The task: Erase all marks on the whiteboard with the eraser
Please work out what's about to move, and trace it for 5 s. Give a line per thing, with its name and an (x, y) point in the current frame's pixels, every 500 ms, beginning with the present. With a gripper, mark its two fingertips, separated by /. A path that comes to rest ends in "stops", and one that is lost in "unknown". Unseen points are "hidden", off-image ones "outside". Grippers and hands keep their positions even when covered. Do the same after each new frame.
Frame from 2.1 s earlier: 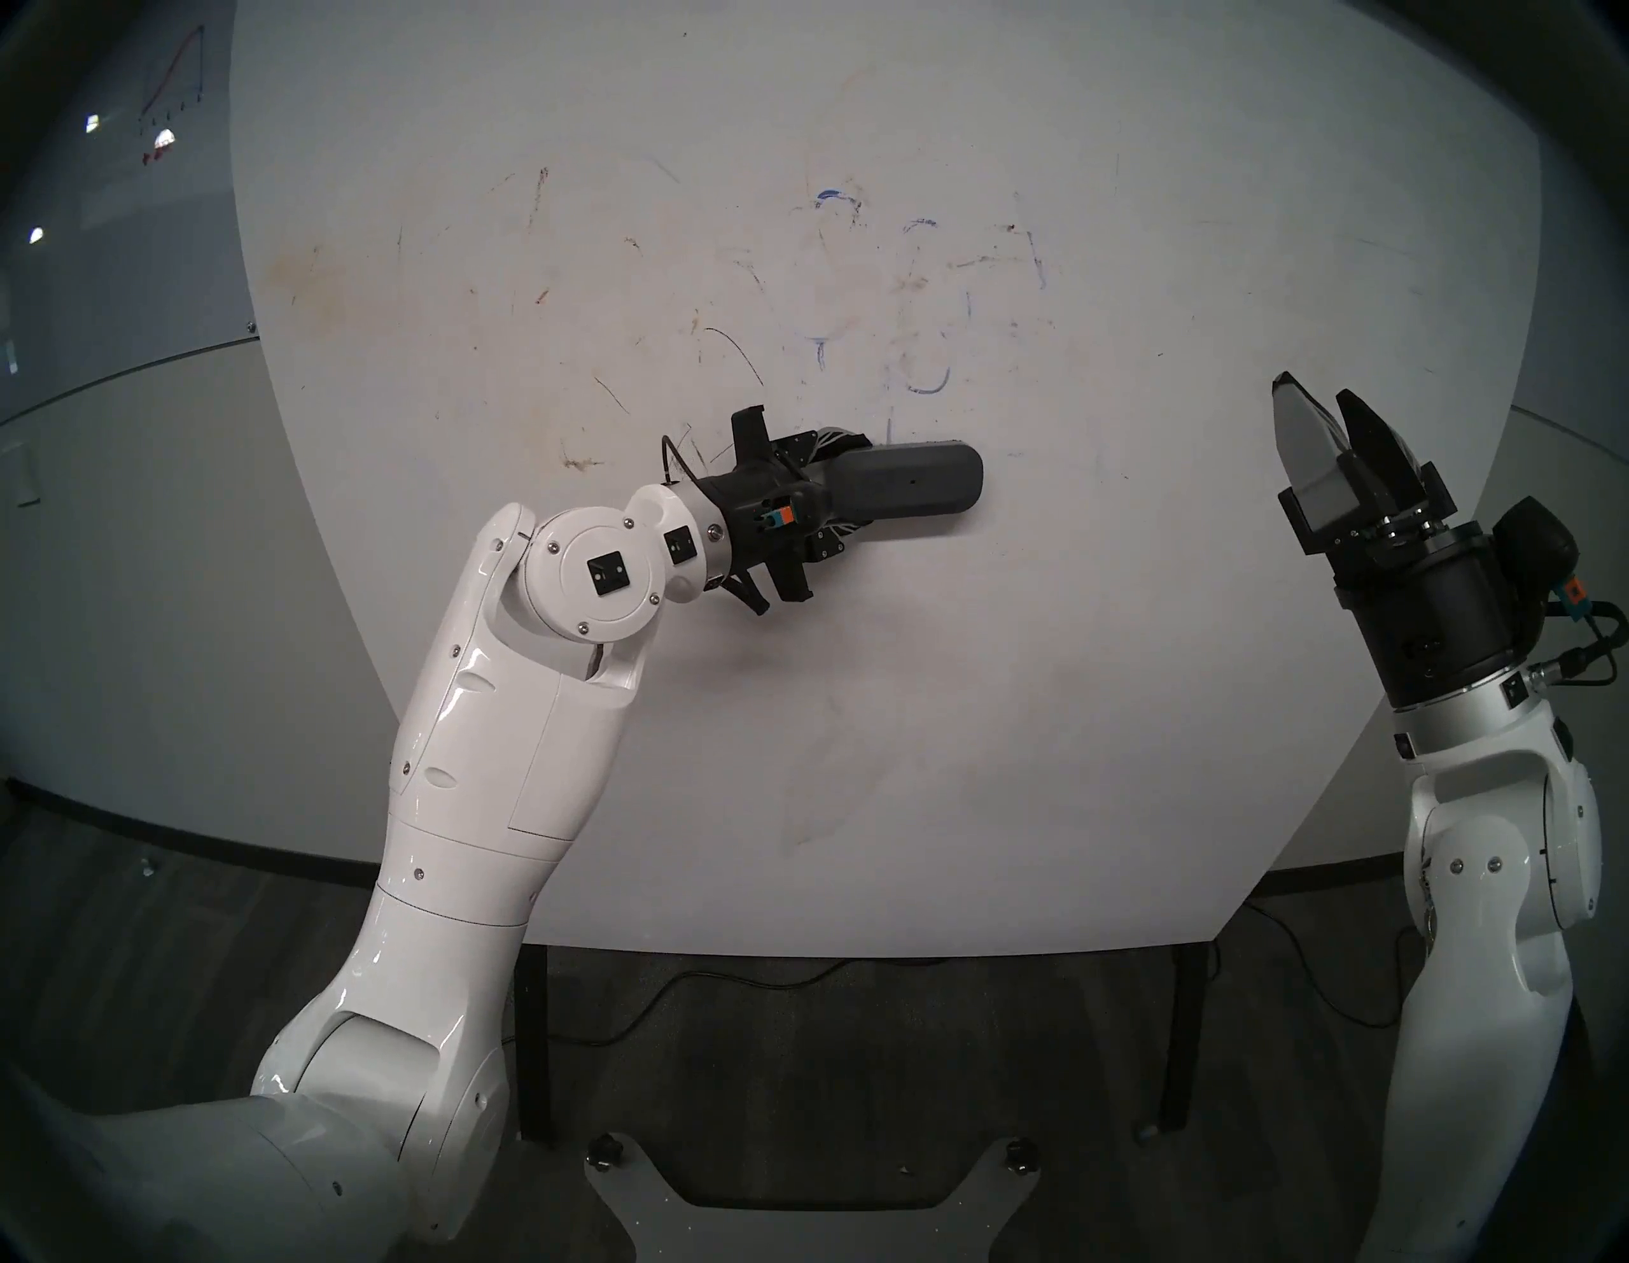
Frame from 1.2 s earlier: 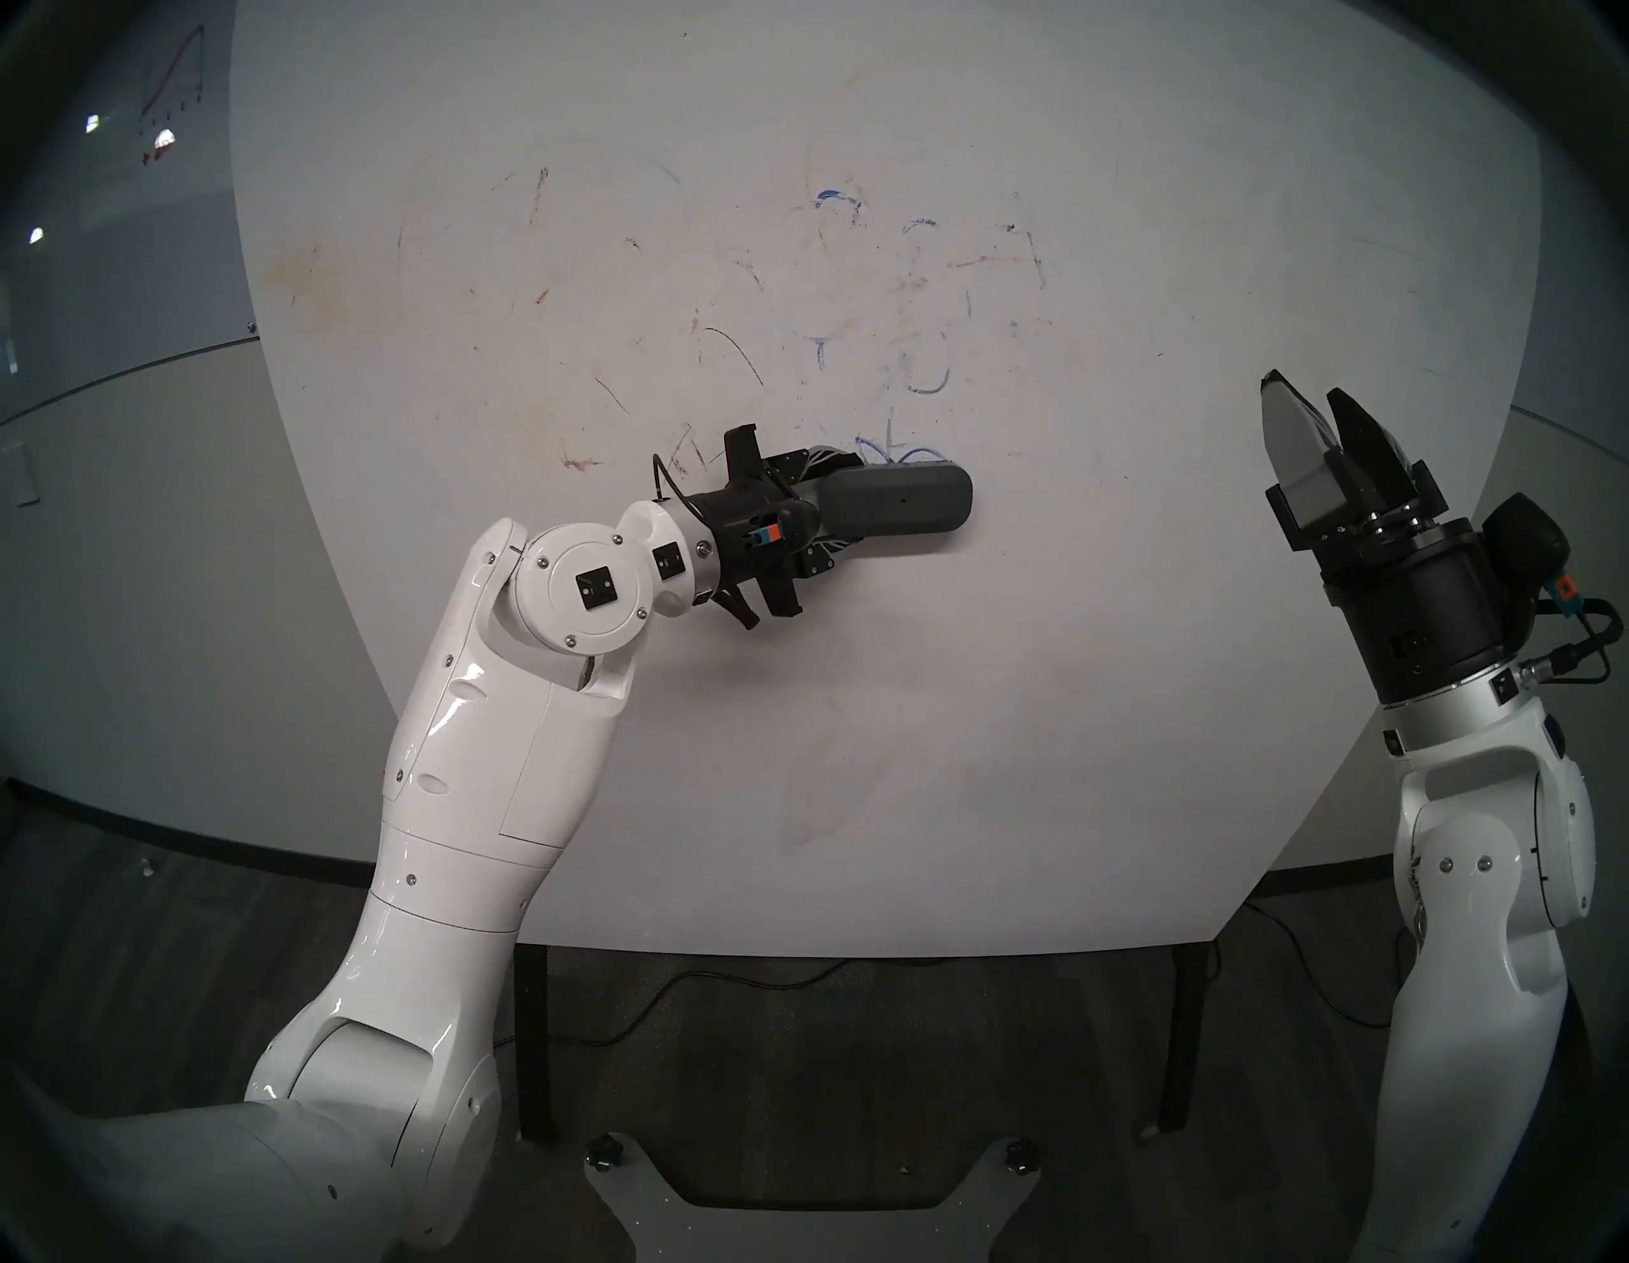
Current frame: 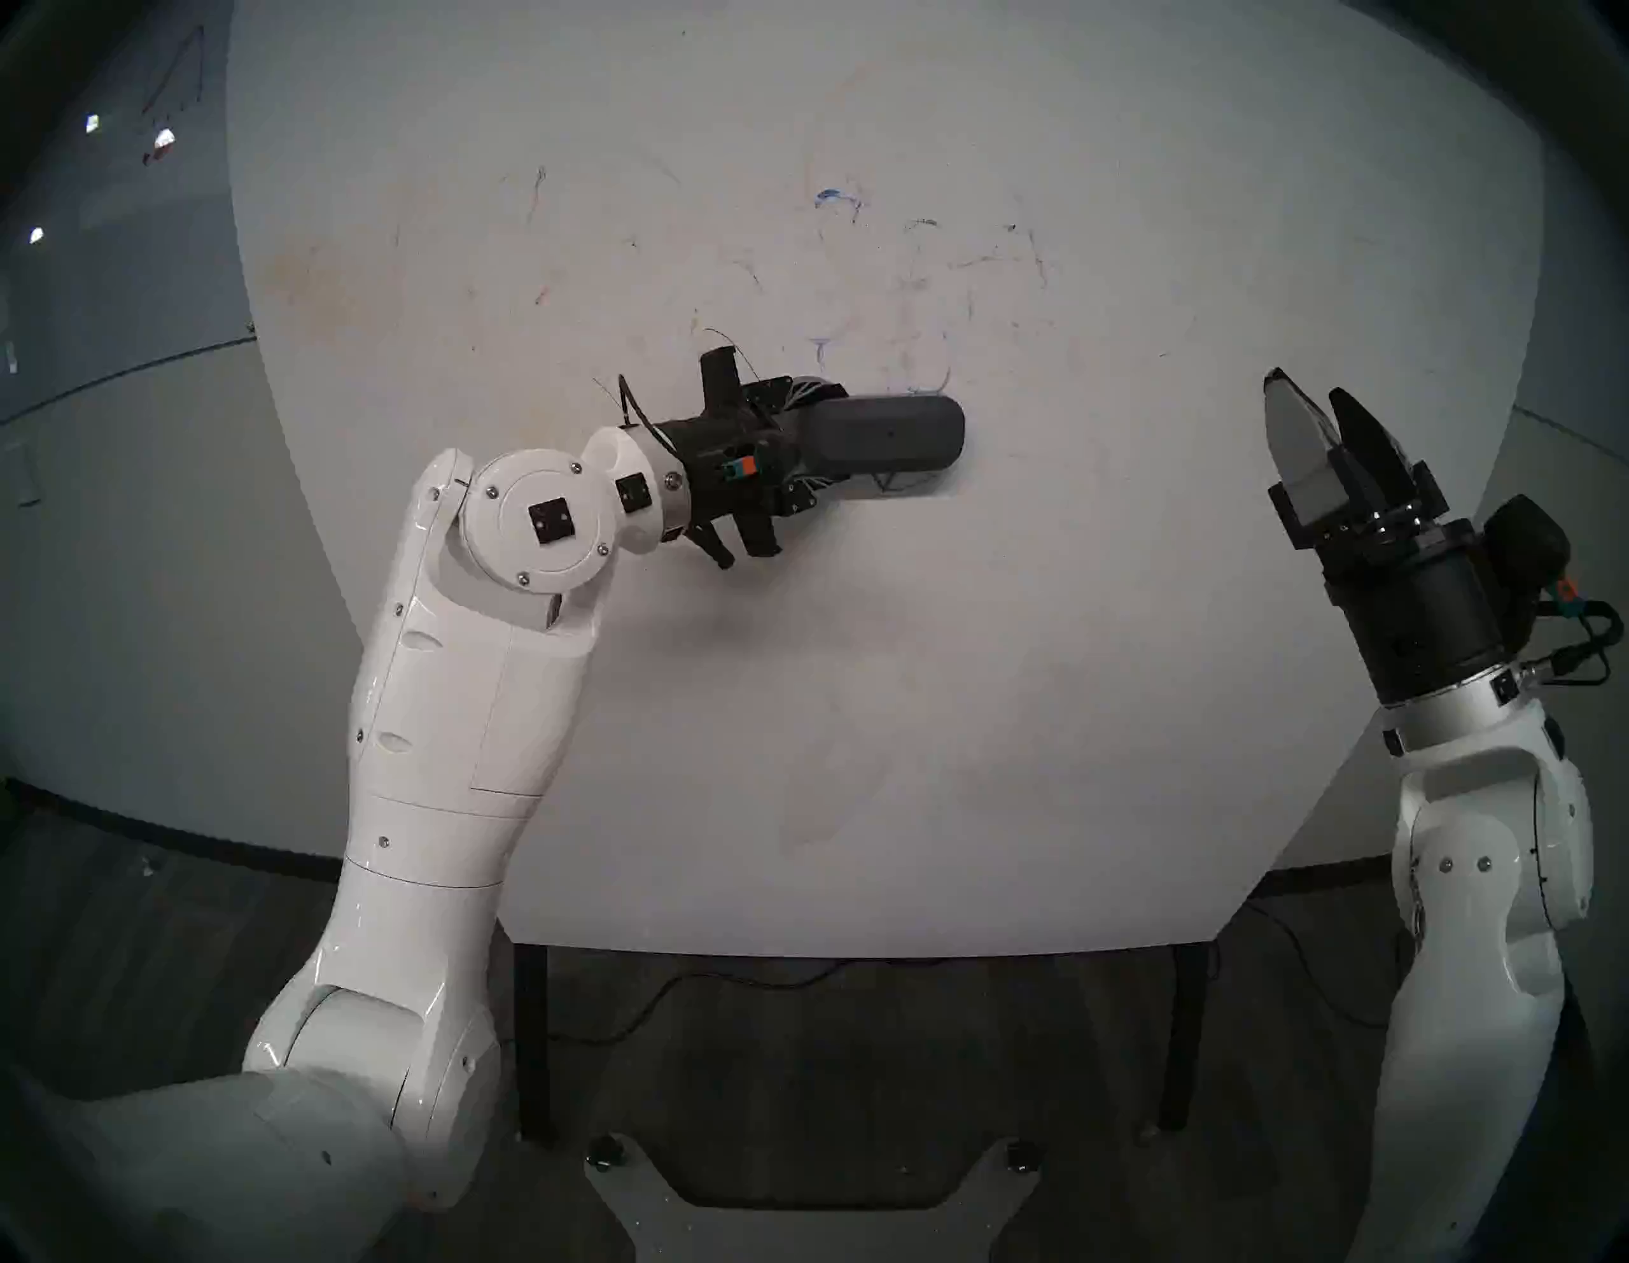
dark gray whiteboard eraser: (881, 435) (878, 420) (858, 443) (849, 471) (840, 499) (833, 521) (842, 508) (857, 469) (868, 421) (892, 398) (918, 404)
robot's left gripper: (838, 397)/(848, 451) (830, 382)/(842, 437) (813, 410)/(827, 463) (800, 436)/(814, 488) (792, 475)/(805, 524) (791, 488)/(803, 537) (797, 478)/(809, 526) (814, 435)/(826, 487) (818, 378)/(831, 433) (841, 360)/(852, 415) (872, 360)/(881, 416)
robot's right gripper: (1336, 396)/(1276, 380) (1336, 396)/(1276, 380) (1341, 396)/(1281, 379) (1358, 395)/(1299, 378) (1368, 392)/(1310, 375) (1374, 391)/(1317, 374) (1378, 391)/(1322, 375) (1371, 392)/(1315, 376) (1369, 392)/(1314, 376) (1389, 394)/(1335, 377) (1404, 398)/(1352, 380)

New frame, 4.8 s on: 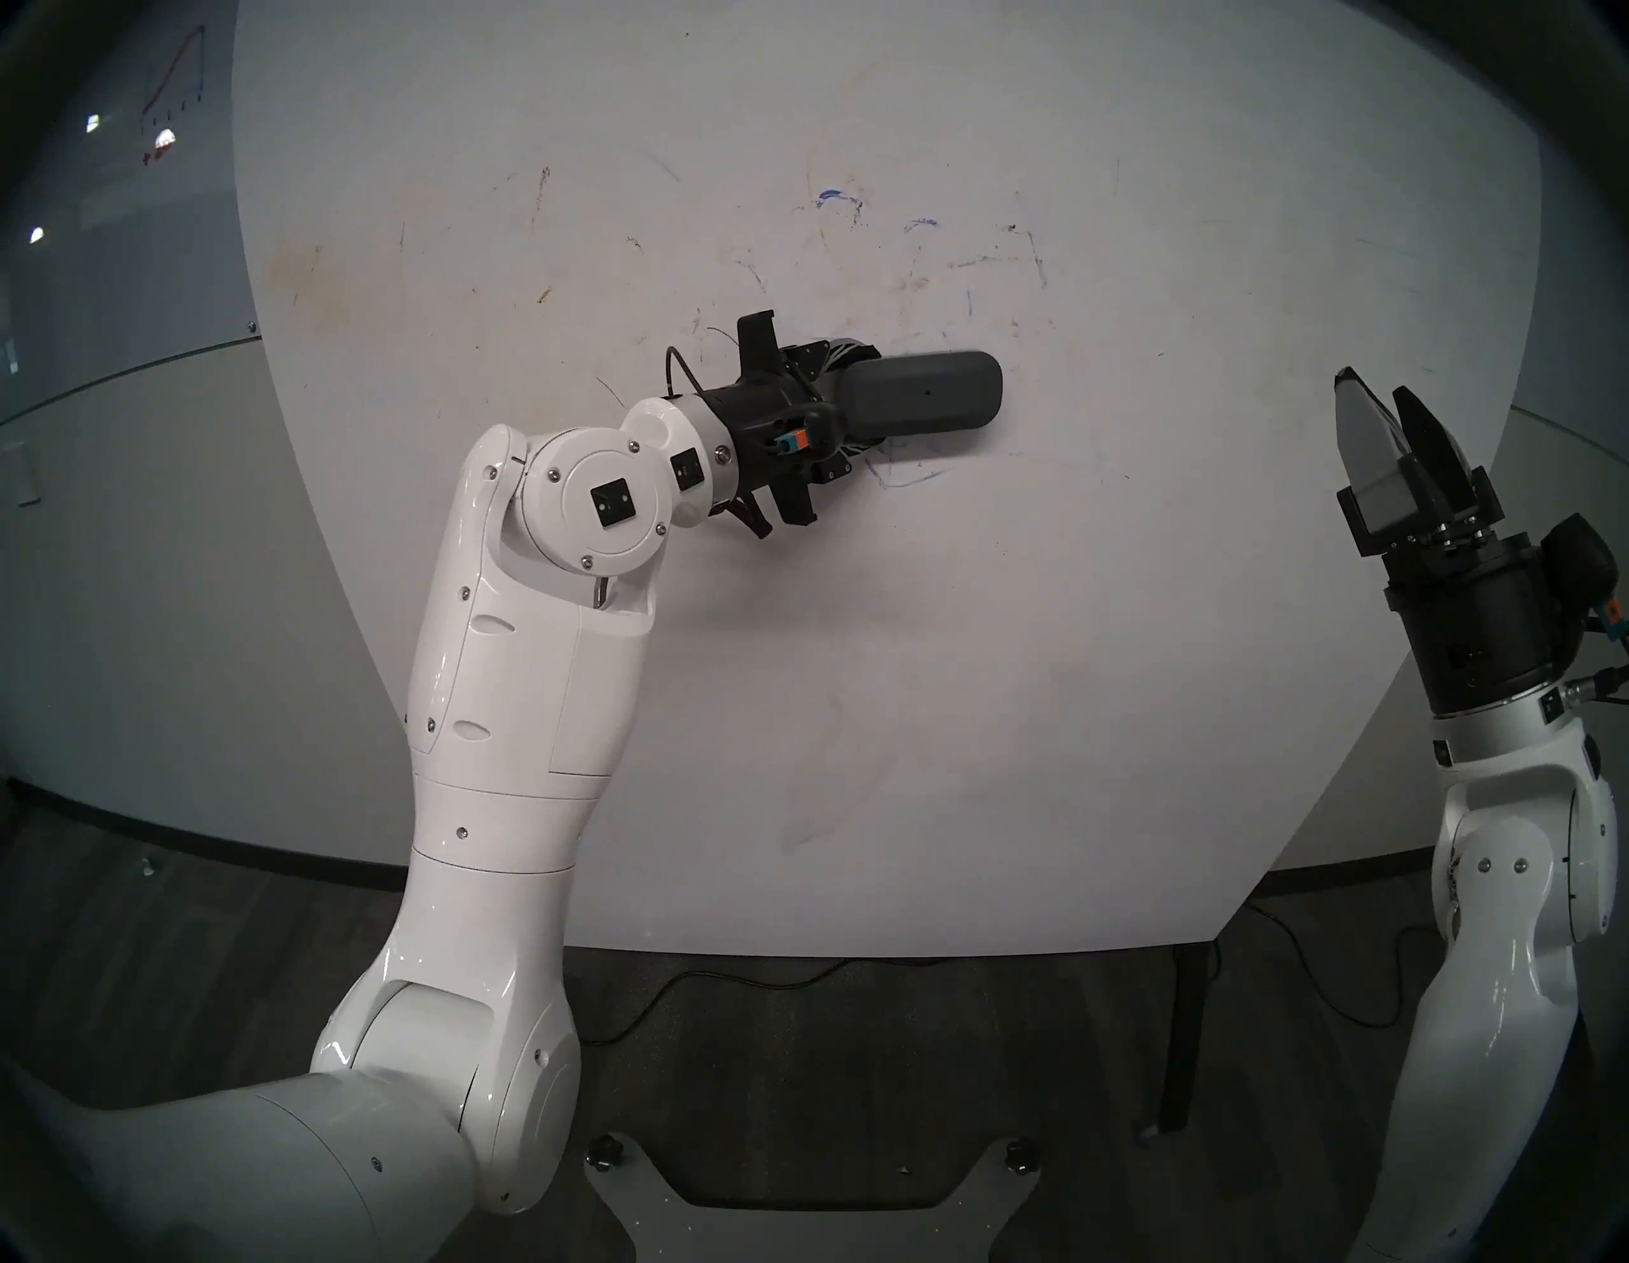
dark gray whiteboard eraser: (916, 395) (921, 419) (921, 444) (915, 470) (908, 497) (905, 510) (904, 514) (919, 502) (924, 476) (924, 433) (926, 395)
robot's left gripper: (869, 358)/(878, 414) (874, 370)/(883, 425) (876, 409)/(885, 462) (871, 437)/(880, 488) (865, 464)/(873, 513) (859, 481)/(867, 529) (861, 475)/(866, 523) (878, 460)/(877, 509) (883, 434)/(881, 484) (883, 408)/(882, 460) (877, 347)/(878, 403)
robot's right gripper: (1399, 396)/(1346, 380) (1409, 400)/(1357, 382) (1418, 404)/(1368, 386) (1428, 408)/(1380, 388) stops

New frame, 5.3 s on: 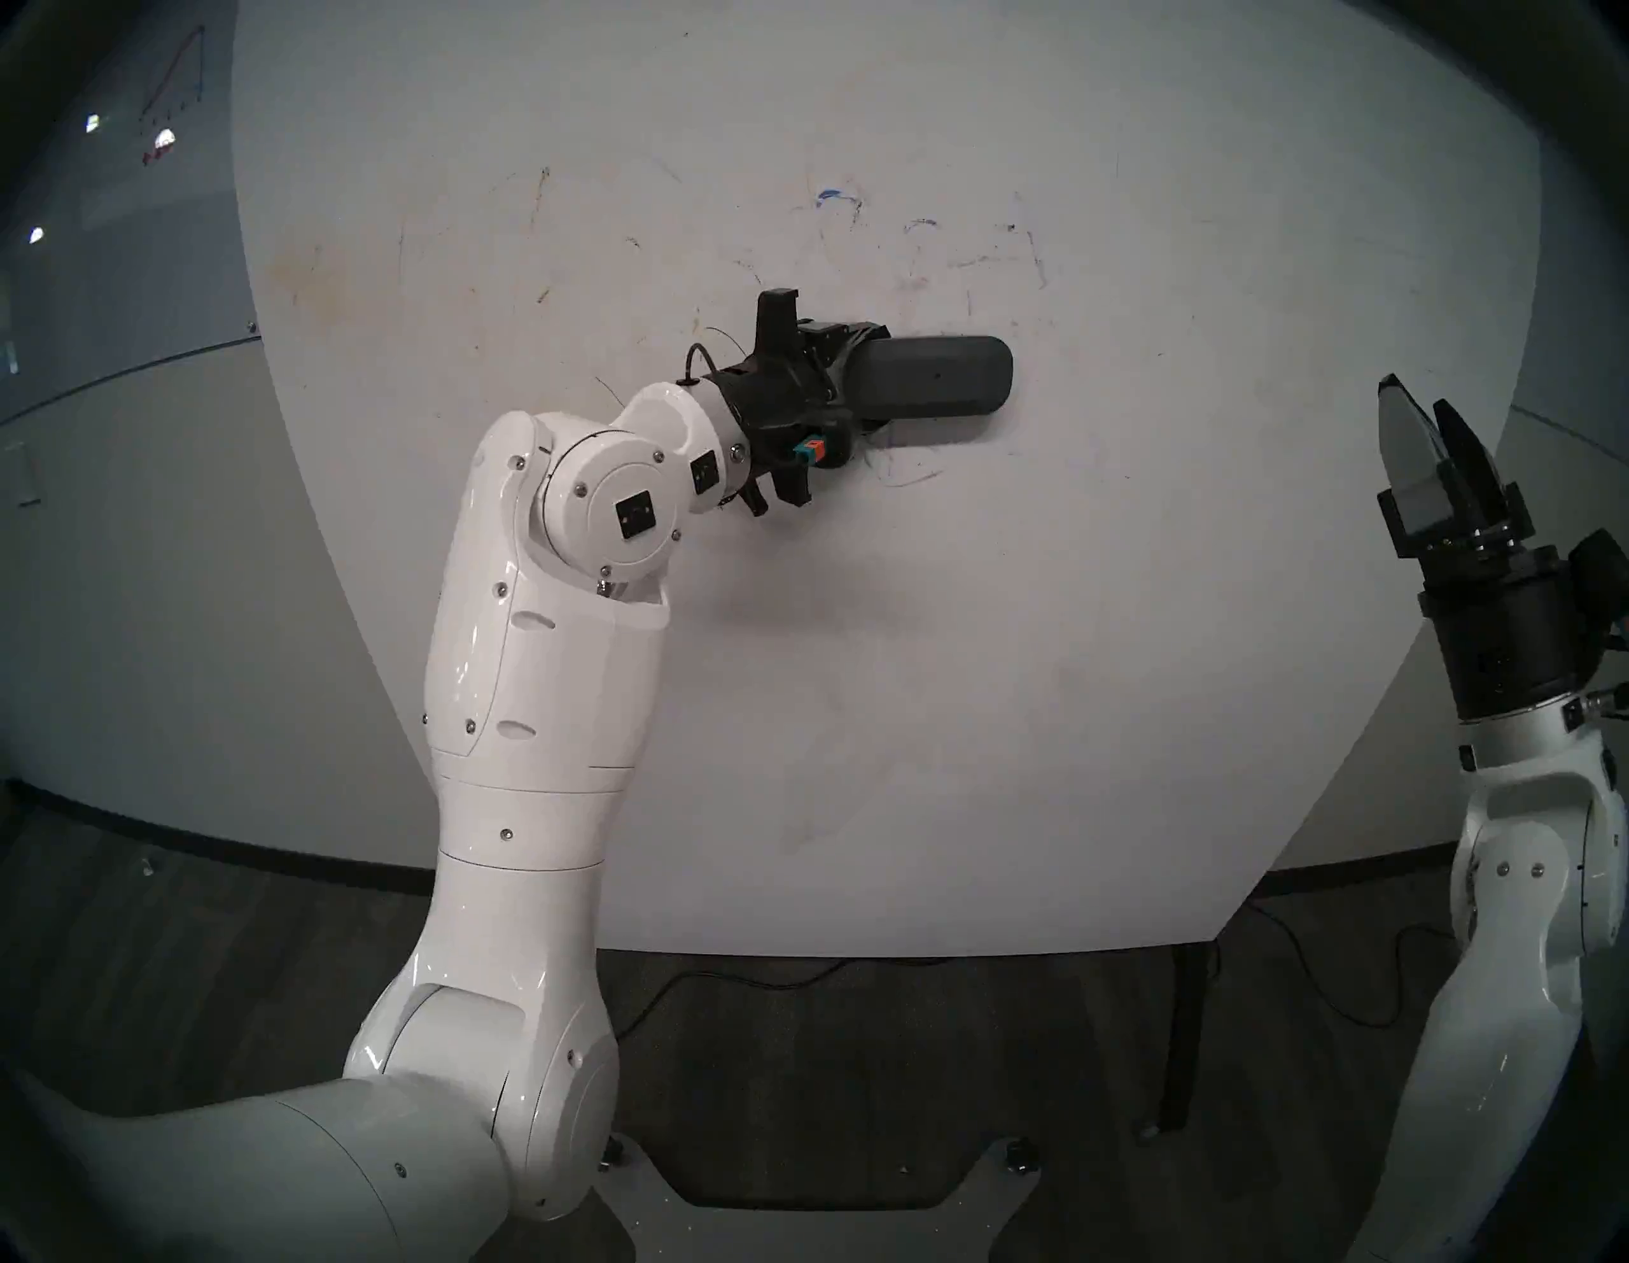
dark gray whiteboard eraser: (929, 377) (929, 379) (906, 426) (889, 462) (876, 486) (863, 512) (860, 512) (877, 477) (889, 441) (887, 390) (878, 306)
robot's left gripper: (879, 335)/(880, 391) (882, 341)/(883, 397) (861, 391)/(864, 442) (844, 429)/(848, 478) (831, 454)/(836, 502) (819, 479)/(824, 525) (816, 476)/(821, 522) (836, 438)/(840, 487) (845, 401)/(848, 451) (842, 361)/(847, 413) (825, 274)/(833, 331)
robot's right gripper: (1435, 411)/(1388, 387) (1445, 412)/(1400, 389) (1449, 412)/(1407, 389) (1457, 414)/(1415, 390) (1456, 414)/(1415, 390) (1454, 414)/(1412, 389) (1453, 414)/(1412, 388) (1454, 411)/(1413, 386) (1466, 416)/(1428, 389) stops

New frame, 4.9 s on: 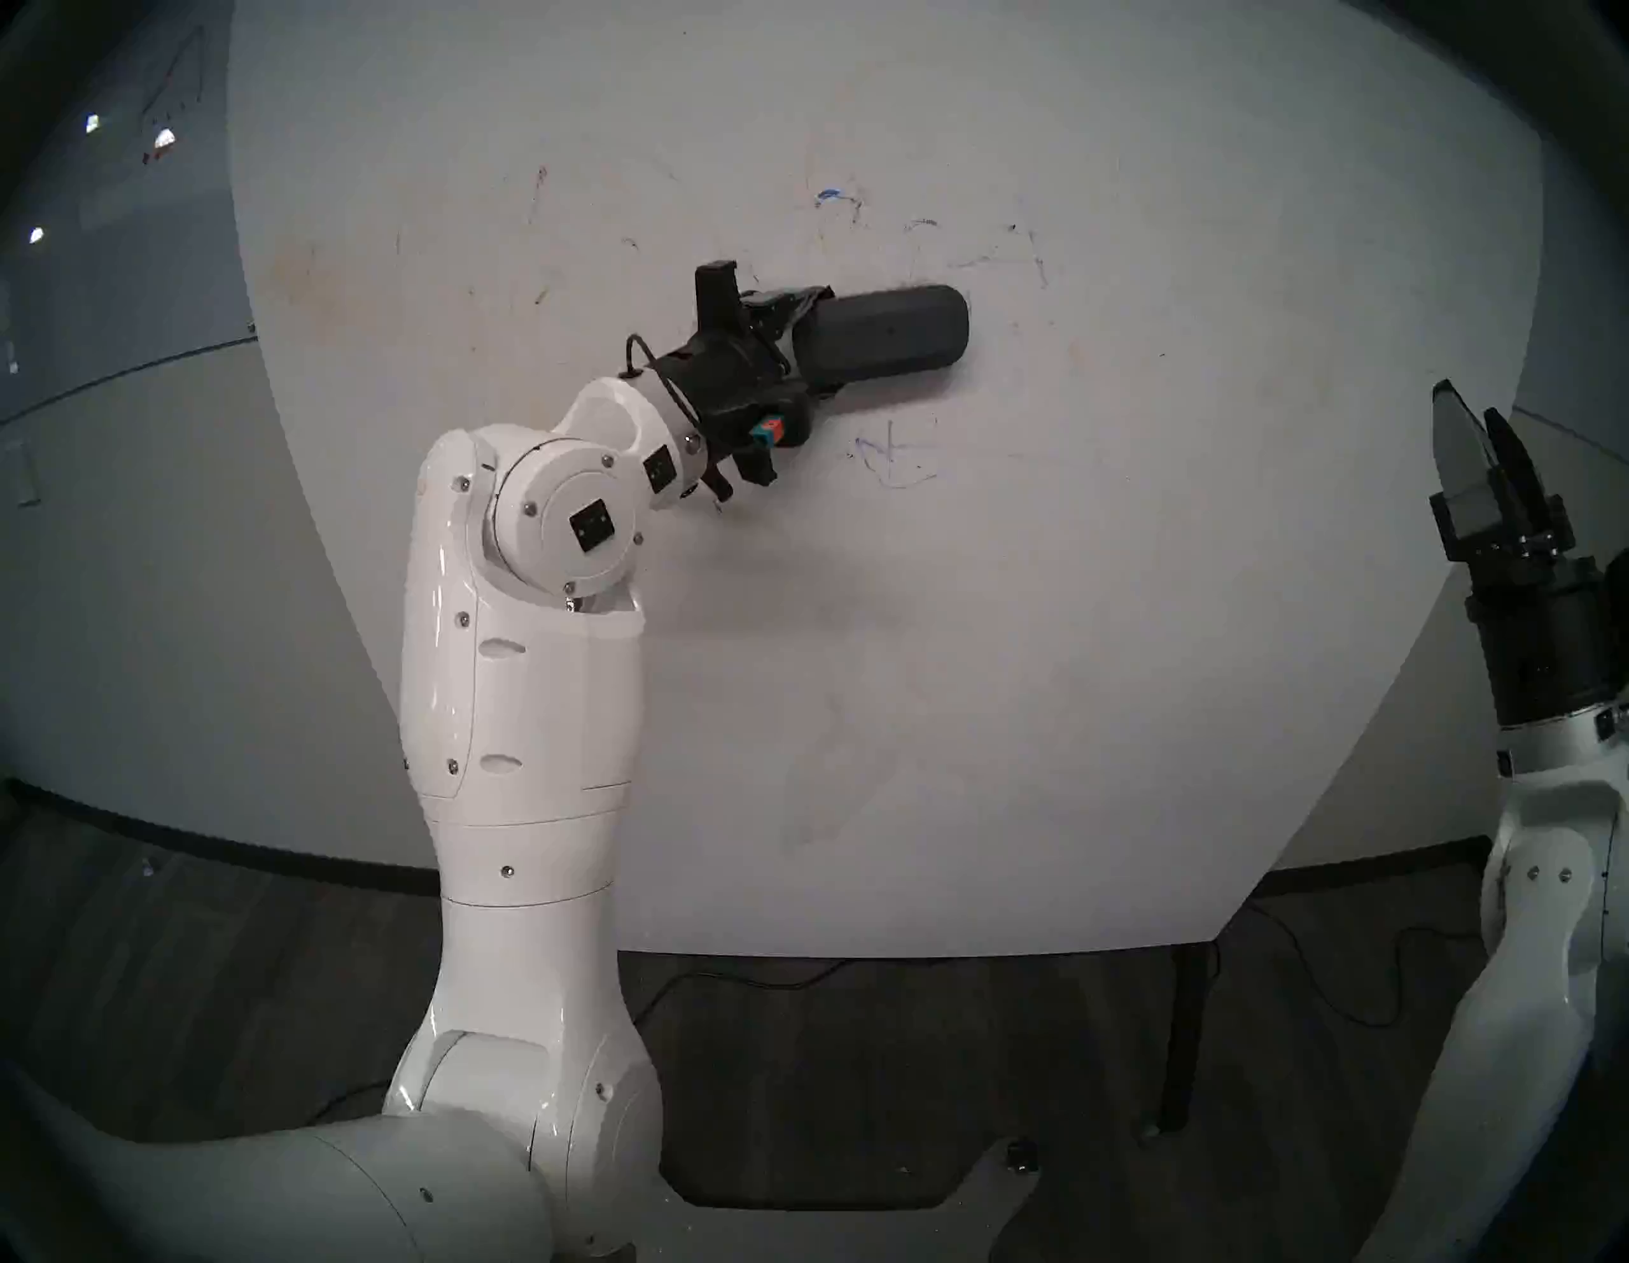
dark gray whiteboard eraser: (881, 334) (866, 198) (859, 99) (866, 69) (873, 84) (874, 125) (870, 170) (866, 211) (864, 264) (862, 321) (850, 370)
robot's left gripper: (831, 300)/(838, 355) (806, 176)/(822, 237) (796, 80)/(825, 137) (809, 53)/(839, 107) (813, 61)/(840, 116) (818, 111)/(838, 171) (814, 152)/(830, 211) (812, 188)/(825, 247) (811, 221)/(820, 280) (812, 298)/(817, 354) (810, 332)/(815, 385)

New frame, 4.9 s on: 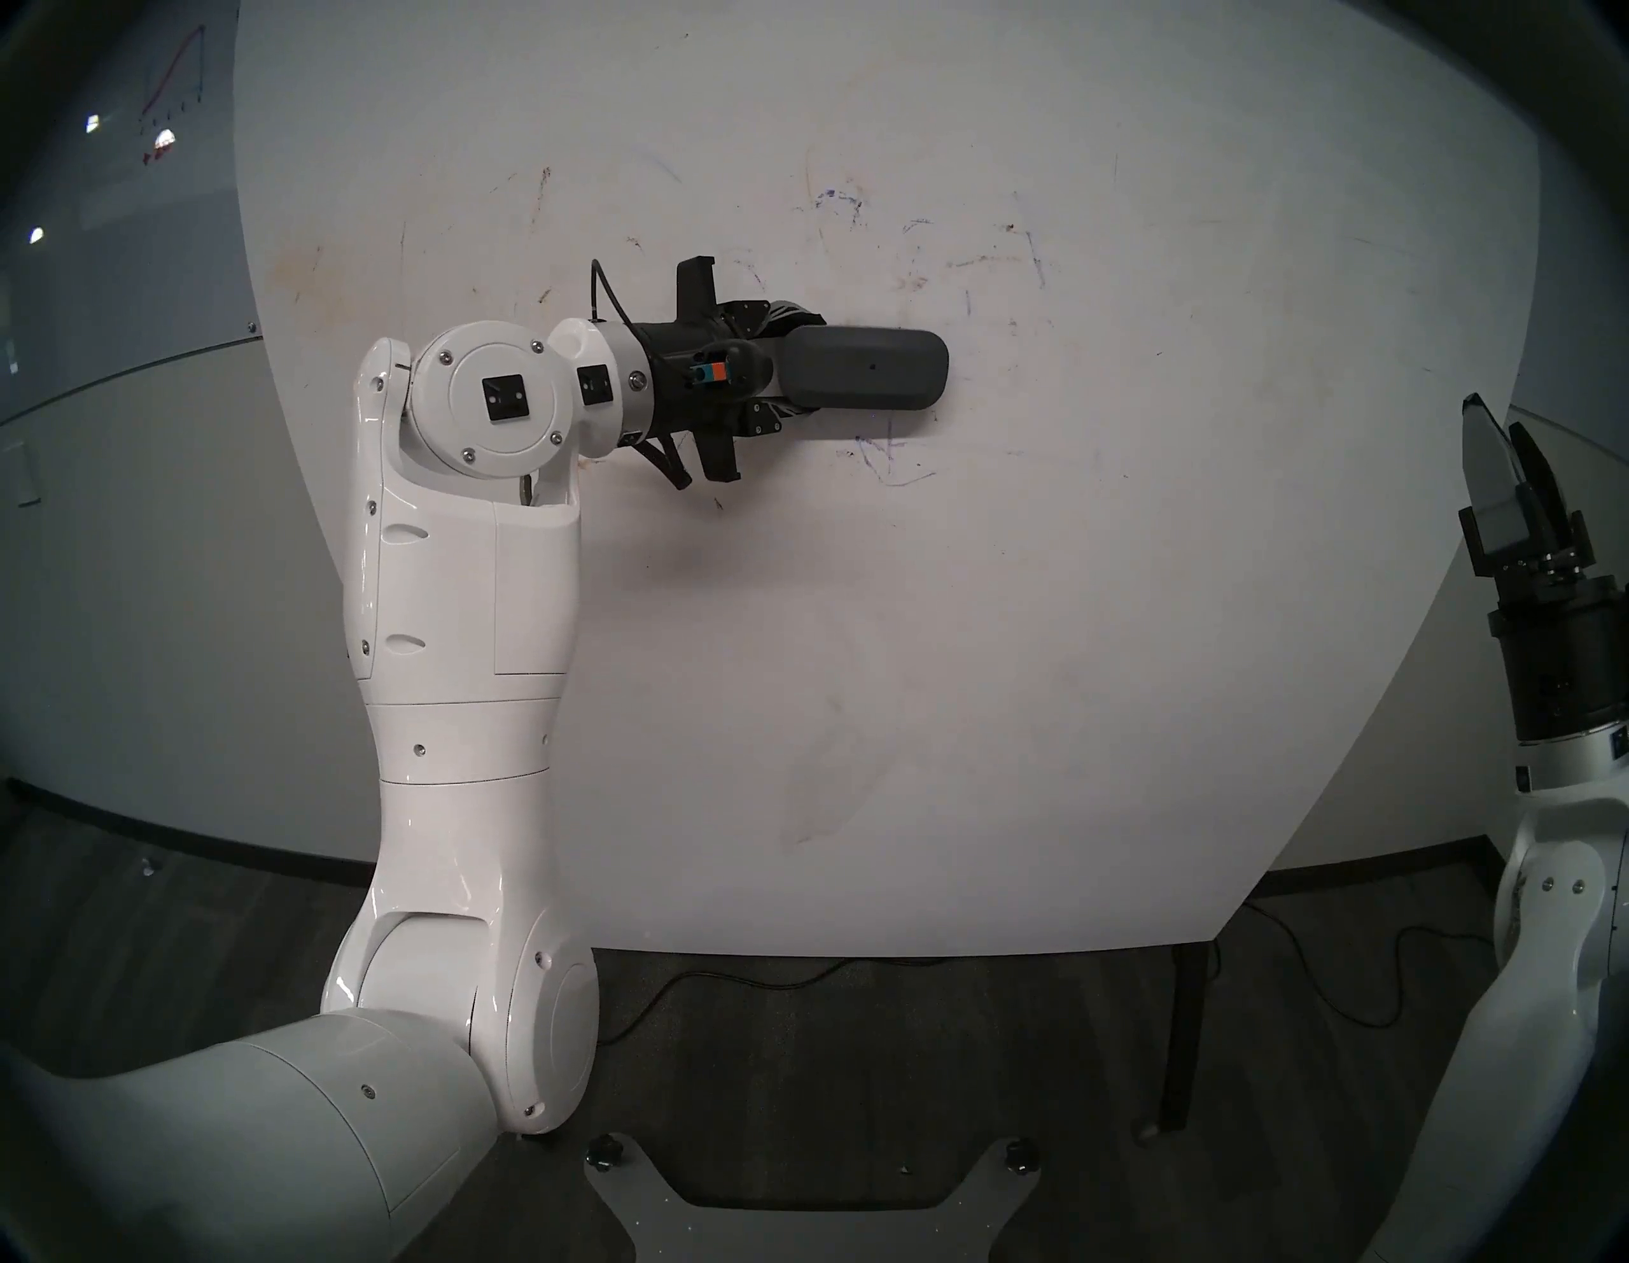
dark gray whiteboard eraser: (860, 367) (811, 386) (762, 391) (708, 378) (641, 370) (600, 367) (582, 369) (569, 373) (555, 378) (554, 388) (563, 402)
robot's left gripper: (811, 331)/(815, 384) (775, 356)/(790, 407) (720, 397)/(749, 441) (664, 386)/(702, 422) (602, 392)/(646, 421) (562, 389)/(608, 412) (544, 396)/(592, 413) (535, 412)/(583, 420) (538, 419)/(586, 422) (541, 425)/(589, 424) (553, 449)/(603, 449)
robot's right gripper: (1486, 442)/(1460, 411) (1480, 438)/(1450, 410) (1470, 436)/(1435, 407) (1467, 433)/(1429, 403) (1465, 430)/(1426, 400) (1463, 427)/(1424, 398) (1463, 421)/(1425, 393) (1467, 419)/(1430, 392) stops

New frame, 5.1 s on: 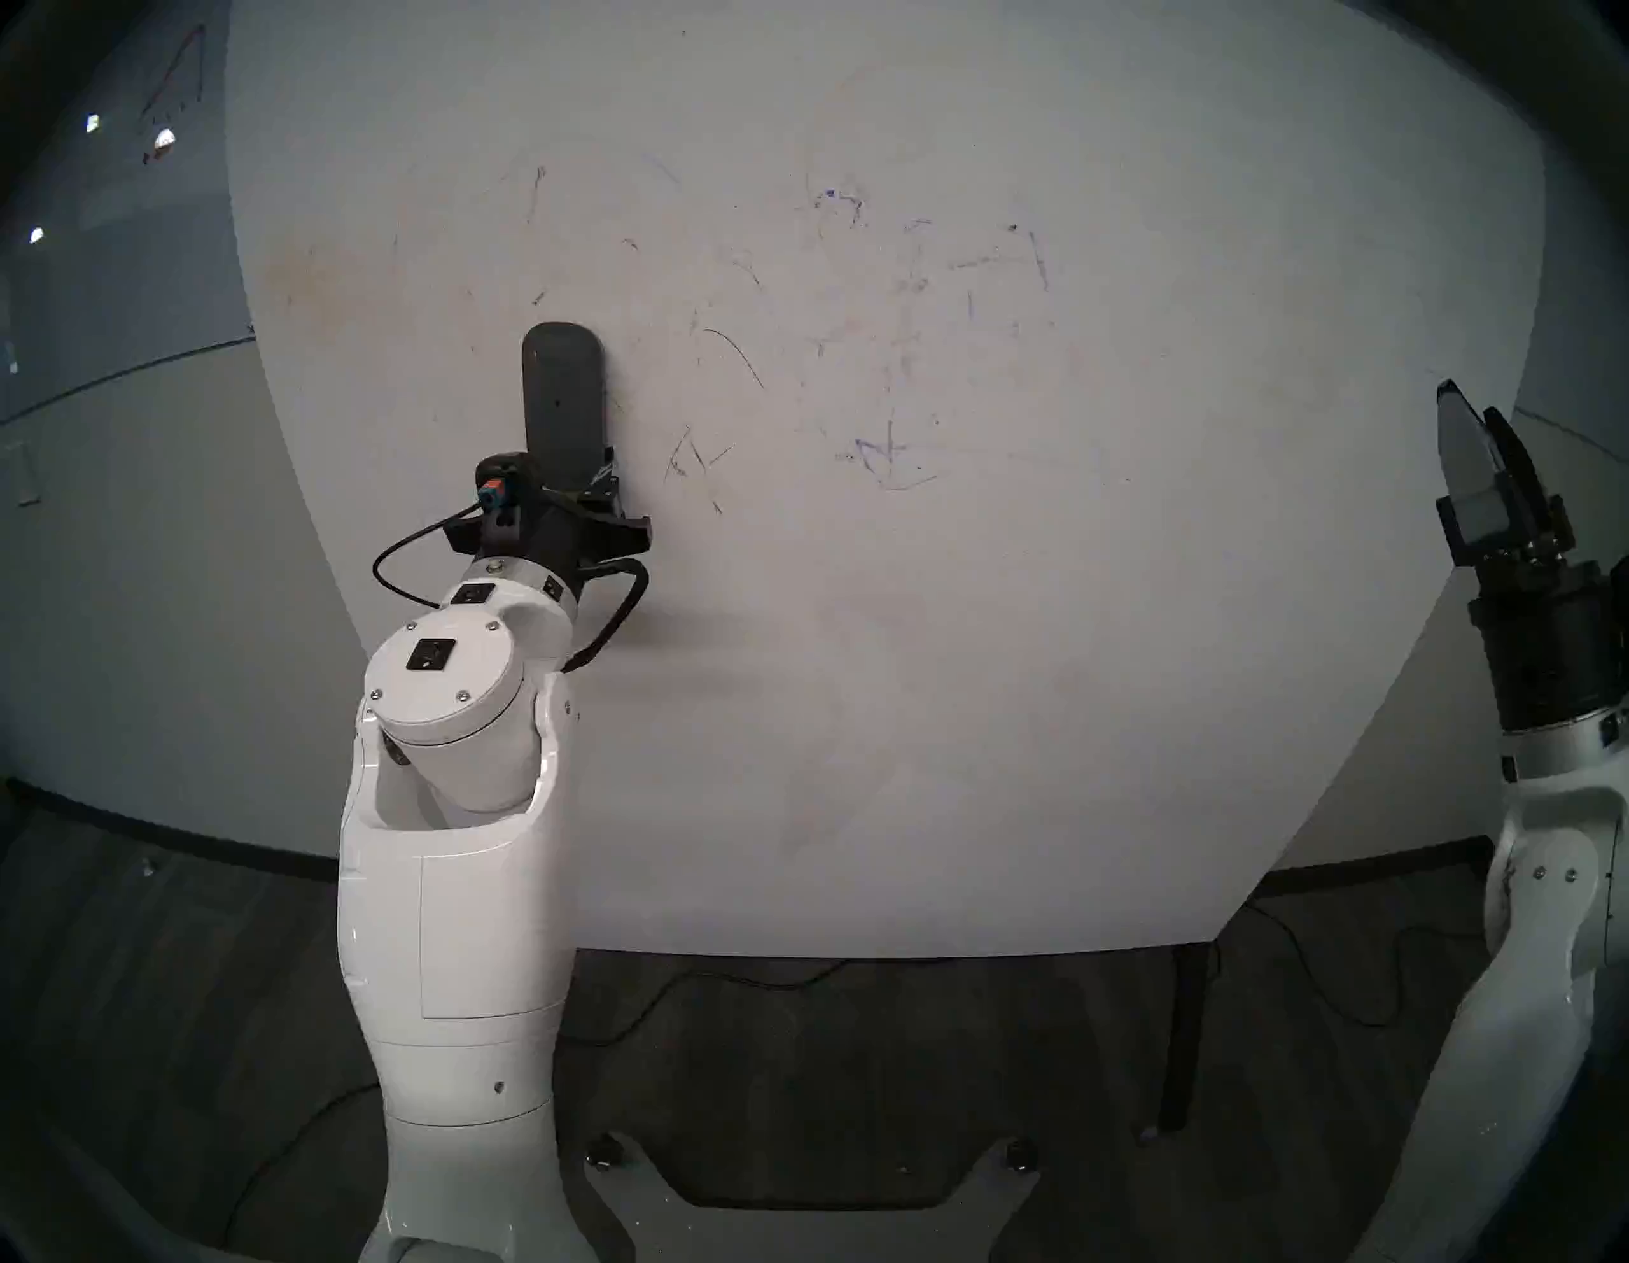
robot's left gripper: (555, 451)/(605, 451) (546, 445)/(607, 444) (528, 442)/(612, 438) (542, 431)/(629, 428) (553, 423)/(645, 423) (550, 415)/(646, 414) (575, 400)/(681, 404) (625, 410)/(741, 437) (609, 455)/(727, 486) (607, 497)/(722, 524) (609, 504)/(724, 530)
robot's right gripper: (1472, 423)/(1440, 396) (1477, 427)/(1447, 399) (1478, 426)/(1448, 398) (1476, 423)/(1447, 397) (1478, 425)/(1450, 398) (1478, 424)/(1450, 397) (1477, 423)/(1447, 395) (1473, 425)/(1440, 397) (1452, 435)/(1407, 410) (1441, 441)/(1390, 417) (1435, 441)/(1384, 417)

